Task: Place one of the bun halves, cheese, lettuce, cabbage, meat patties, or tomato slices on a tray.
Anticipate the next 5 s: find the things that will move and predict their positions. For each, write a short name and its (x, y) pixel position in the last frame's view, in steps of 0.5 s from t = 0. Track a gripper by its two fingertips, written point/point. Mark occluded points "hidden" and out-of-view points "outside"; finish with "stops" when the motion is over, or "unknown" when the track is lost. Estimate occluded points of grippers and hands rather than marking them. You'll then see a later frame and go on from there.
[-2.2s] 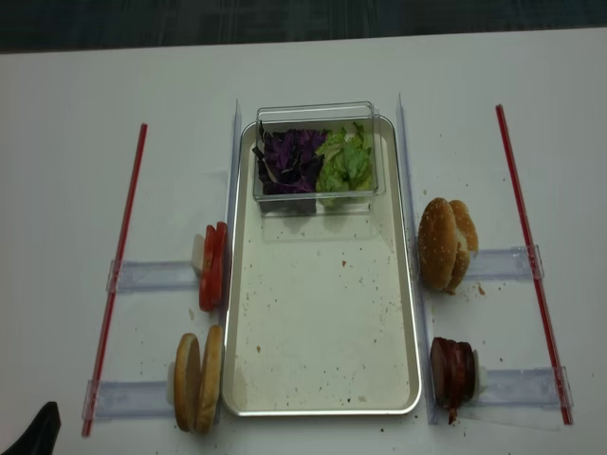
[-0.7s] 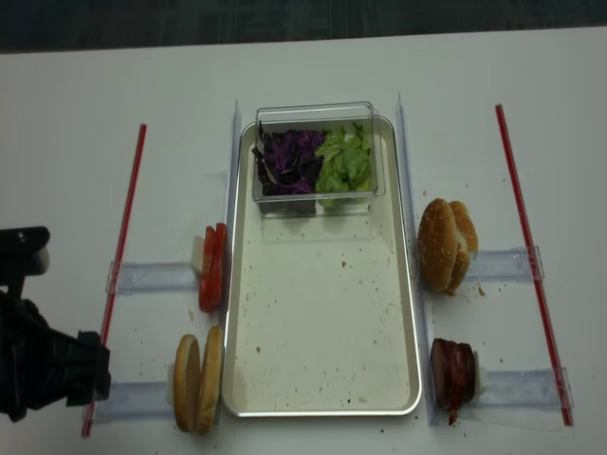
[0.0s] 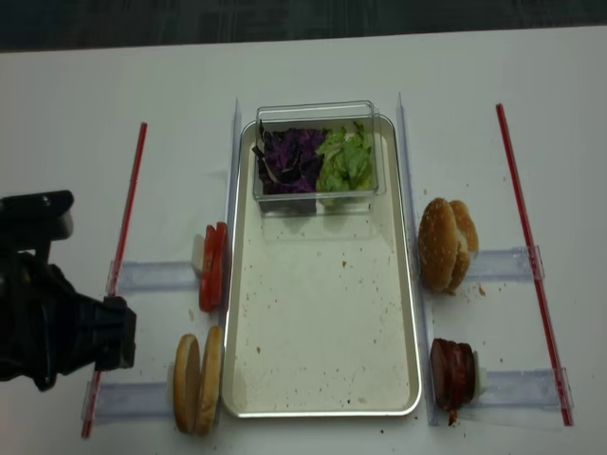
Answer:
plain bottom bun half: (210, 379) (210, 379) (210, 379) (210, 379) (210, 380) (209, 381) (207, 382) (205, 379) (204, 347) (206, 292) (224, 268)
black robot gripper: (45, 388)/(107, 370) (123, 385)/(188, 379) (193, 381)/(257, 376) (198, 384)/(262, 381) (196, 384)/(256, 382) (194, 383)/(240, 382) (196, 384)/(224, 382) (196, 380)/(213, 379) (196, 349)/(213, 348) (196, 297)/(214, 294) (210, 274)/(230, 271)

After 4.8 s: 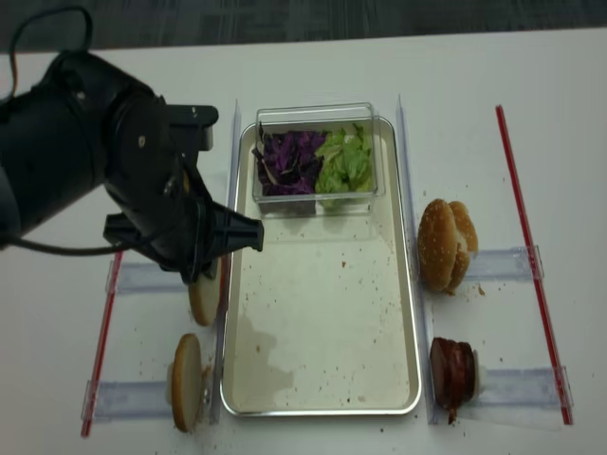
plain bottom bun half: (206, 272) (259, 259) (332, 245) (329, 271) (326, 288) (320, 287) (326, 310) (323, 316) stops
black robot gripper: (193, 279)/(211, 275) (246, 264)/(265, 261) (321, 241)/(339, 237) (320, 268)/(338, 264) (317, 284)/(334, 280) (305, 287)/(328, 279) (275, 295)/(335, 286) (276, 283)/(337, 275) (279, 251)/(343, 243) (259, 233)/(328, 230) (174, 243)/(246, 261)

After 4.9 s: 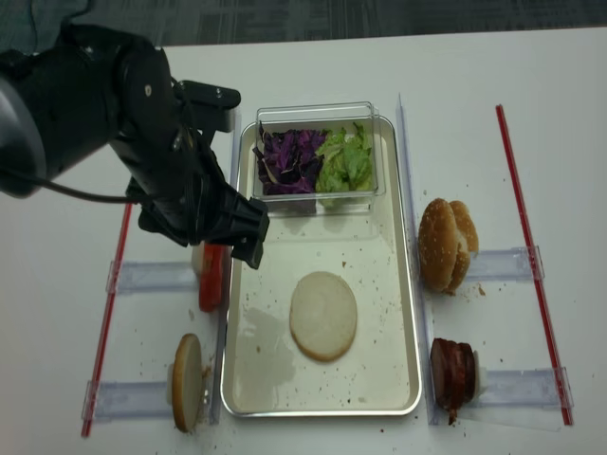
black robot gripper: (183, 244)/(254, 264) (126, 240)/(200, 250) (68, 237)/(146, 237) (26, 287)/(109, 283) (5, 394)/(73, 391) (3, 443)/(63, 424) (31, 411)/(64, 397) (46, 398)/(54, 397) (41, 402)/(48, 402) stops

